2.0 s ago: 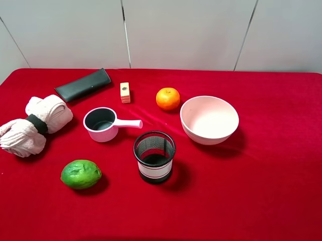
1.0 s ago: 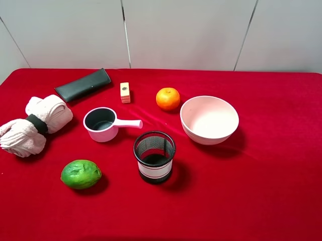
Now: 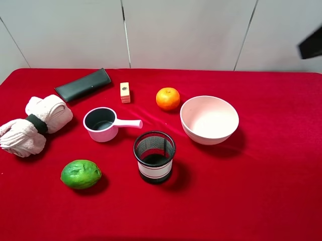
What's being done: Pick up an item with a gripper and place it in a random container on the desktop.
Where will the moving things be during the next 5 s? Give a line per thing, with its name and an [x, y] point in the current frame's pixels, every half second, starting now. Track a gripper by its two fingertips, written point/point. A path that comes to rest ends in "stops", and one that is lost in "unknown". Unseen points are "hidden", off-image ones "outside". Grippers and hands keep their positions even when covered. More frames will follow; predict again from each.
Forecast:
black robot gripper: [300, 53]/[321, 35] [240, 45]/[274, 28] [191, 49]/[225, 31] [171, 64]/[200, 48] [160, 79]/[187, 64] [158, 93]/[182, 78] [159, 103]/[181, 87] [159, 111]/[179, 95] [158, 113]/[178, 97] [160, 112]/[176, 98] [162, 109]/[178, 95]

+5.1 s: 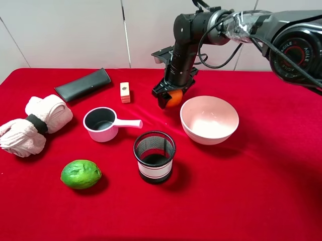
orange mandarin: [171, 96] [172, 88] [169, 89] [148, 89] [115, 89] [96, 93] [91, 103] [96, 109] [99, 111] [100, 112] [100, 117]
black robot gripper: [162, 108]/[179, 94] [162, 102]/[180, 87] [157, 102]/[177, 87] [136, 104]/[157, 88] [101, 104]/[125, 87] [82, 108]/[107, 91] [77, 117]/[102, 100] [84, 123]/[107, 106] [88, 125]/[109, 108] [89, 126]/[110, 109] [87, 127]/[112, 107]

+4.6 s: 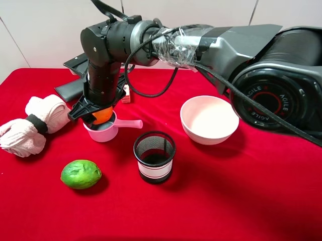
orange mandarin: [100, 112] [100, 119] [100, 123] stops
black robot gripper: [89, 126]/[110, 109] [87, 127]/[112, 107] [86, 126]/[114, 102] [87, 118]/[116, 92] [85, 107]/[116, 80] [91, 100]/[124, 71] [116, 109]/[150, 76] [140, 117]/[175, 80] [191, 138]/[222, 92] [243, 159]/[269, 104] outside

